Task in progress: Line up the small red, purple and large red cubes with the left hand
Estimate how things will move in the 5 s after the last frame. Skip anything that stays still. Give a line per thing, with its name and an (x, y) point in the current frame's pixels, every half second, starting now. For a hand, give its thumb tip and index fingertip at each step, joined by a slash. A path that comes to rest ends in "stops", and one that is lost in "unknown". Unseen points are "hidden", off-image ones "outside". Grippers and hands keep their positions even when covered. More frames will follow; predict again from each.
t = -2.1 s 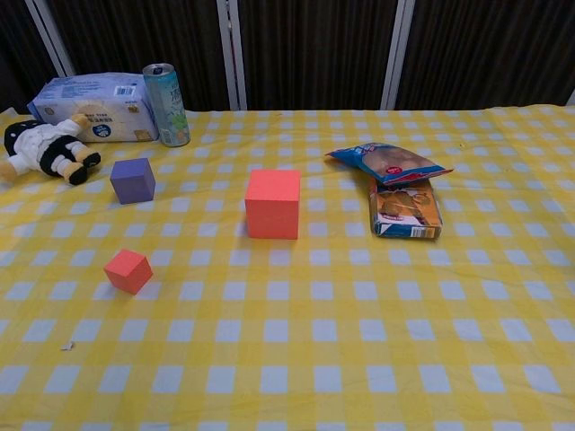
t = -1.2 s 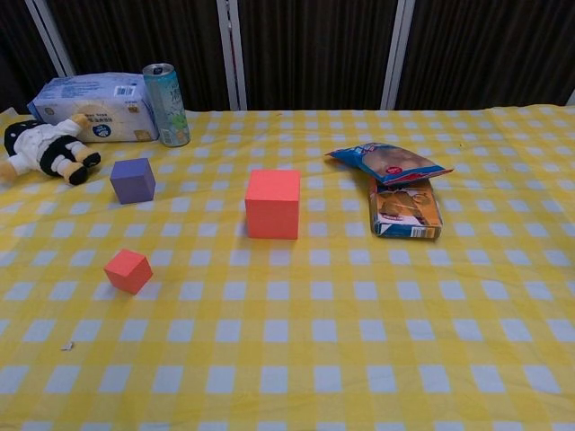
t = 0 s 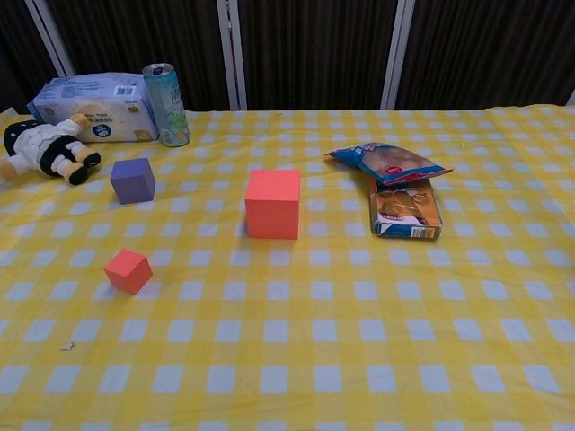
purple cube: (133, 181) (133, 181) (133, 181) (133, 181) (143, 183) (176, 183) (207, 196) (224, 205) (228, 209) stops
left robot hand: outside (69, 162)/(79, 122) (110, 181)/(118, 146) (123, 192)/(130, 163) (134, 190)/(140, 164) (164, 191)/(175, 162) (195, 204)/(208, 175) (214, 212)/(225, 183) (214, 217)/(228, 182) (206, 221)/(226, 175) (164, 214)/(192, 171)

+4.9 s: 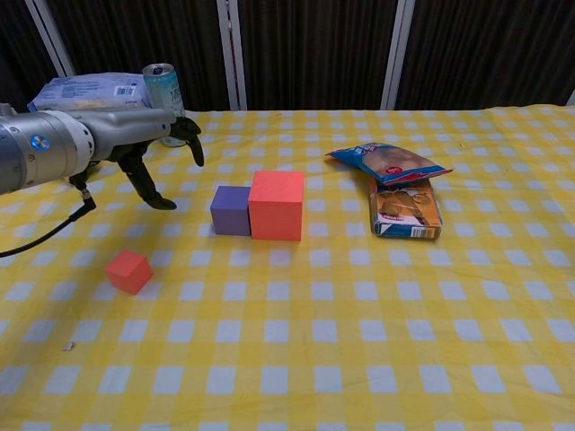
small red cube: (128, 271) (128, 271) (128, 271) (129, 273) (125, 254) (134, 215) (173, 196) (195, 207) (204, 215) stops
left robot hand: (174, 207)/(200, 164) (96, 260)/(139, 217) (83, 282)/(127, 241) (102, 285)/(135, 251) (112, 265)/(133, 237) (124, 226)/(138, 199) (167, 206)/(173, 181) (190, 216)/(197, 191) (199, 228)/(208, 198) (173, 221)/(190, 191) (137, 236)/(158, 213)

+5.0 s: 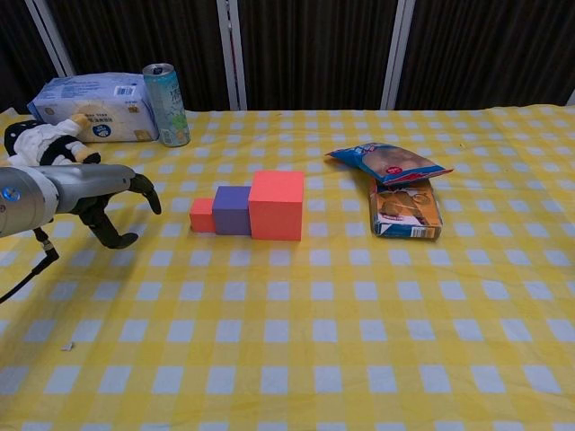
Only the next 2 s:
left robot hand: (137, 236)/(158, 213) (164, 242)/(184, 216) (181, 244)/(199, 217) (124, 229)/(152, 177) (57, 207)/(95, 119)

